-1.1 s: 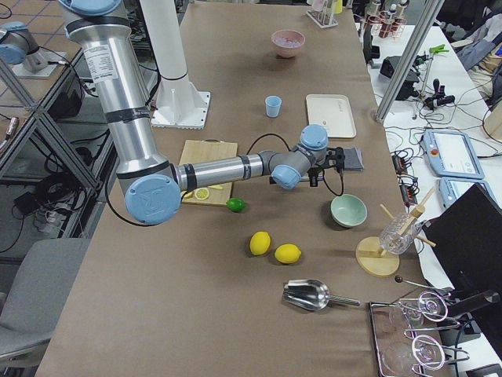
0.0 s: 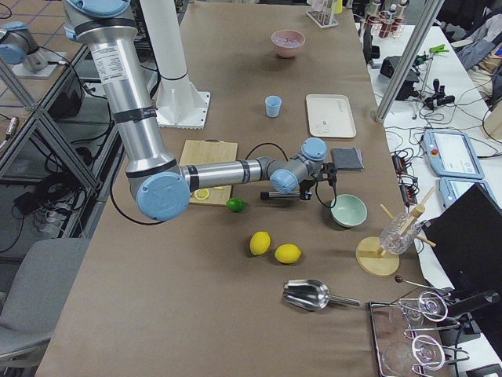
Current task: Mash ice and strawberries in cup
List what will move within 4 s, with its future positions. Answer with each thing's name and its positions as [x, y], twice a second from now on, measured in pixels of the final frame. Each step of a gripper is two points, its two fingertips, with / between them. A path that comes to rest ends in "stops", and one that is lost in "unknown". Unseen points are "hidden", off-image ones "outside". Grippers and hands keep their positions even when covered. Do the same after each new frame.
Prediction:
robot's left gripper: outside/[308, 3] outside/[307, 6] [312, 0]/[306, 6] outside outside outside outside outside/[310, 2] outside/[310, 4]
robot's right gripper: [302, 192]/[302, 198] [303, 189]/[305, 201] [313, 183]/[314, 203] [320, 177]/[321, 199] [319, 175]/[322, 198] [311, 179]/[314, 203] [309, 177]/[312, 201] [306, 181]/[310, 204] [304, 182]/[308, 205]

